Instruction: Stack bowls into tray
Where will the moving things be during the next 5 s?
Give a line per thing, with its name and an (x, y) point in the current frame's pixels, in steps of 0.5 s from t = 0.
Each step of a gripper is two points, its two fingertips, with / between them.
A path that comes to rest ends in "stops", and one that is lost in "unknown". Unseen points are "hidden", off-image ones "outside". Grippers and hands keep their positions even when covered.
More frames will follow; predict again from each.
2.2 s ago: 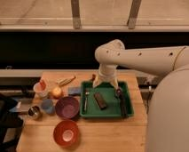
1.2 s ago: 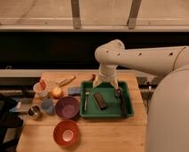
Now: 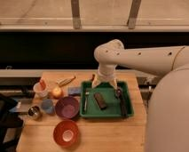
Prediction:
red bowl: (66, 133) (66, 133) (66, 133) (66, 133) (66, 133) (67, 133) (72, 132) (74, 132) stops
robot's right gripper: (96, 86)/(117, 87) (79, 90)/(100, 88) (64, 104)/(85, 96) (64, 105)/(85, 97) (57, 120)/(79, 112) (55, 132)/(77, 125) (63, 134)/(85, 130) (65, 132)/(88, 128) (65, 128)/(88, 124) (71, 131)/(93, 129) (75, 134)/(92, 133)

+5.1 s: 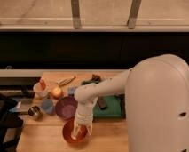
red bowl: (75, 131) (65, 133) (57, 128) (61, 118) (65, 108) (66, 106) (66, 106) (68, 107) stops
robot's right gripper: (76, 134)/(90, 133) (78, 132)/(80, 132) (73, 124)/(75, 124) (77, 112)/(79, 112) (80, 104)/(82, 104) (71, 104)/(84, 102) (69, 104)/(85, 101) (69, 102)/(85, 99) (66, 99)/(82, 95) (62, 99)/(76, 93) (64, 100)/(78, 95)

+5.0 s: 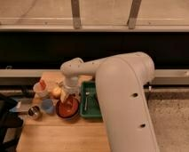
red bowl: (68, 107) (68, 107) (61, 105) (65, 101) (69, 98) (78, 93) (93, 90) (101, 89) (104, 86) (107, 86) (109, 91)
purple bowl: (68, 108) (68, 108) (61, 107) (65, 103) (69, 99) (78, 95) (93, 92) (101, 91) (104, 88) (106, 87) (109, 92)
blue cup: (48, 106) (48, 106) (44, 103) (43, 103) (42, 103) stops
robot's right gripper: (64, 100)/(78, 95) (66, 103)/(77, 99) (70, 102)/(72, 101) (70, 101)/(71, 101) (76, 95)/(77, 95) (89, 94)/(91, 94) (104, 92)/(105, 92) (114, 94)/(115, 95) (112, 88)/(118, 91) (109, 85)/(124, 94) (111, 84)/(126, 94)

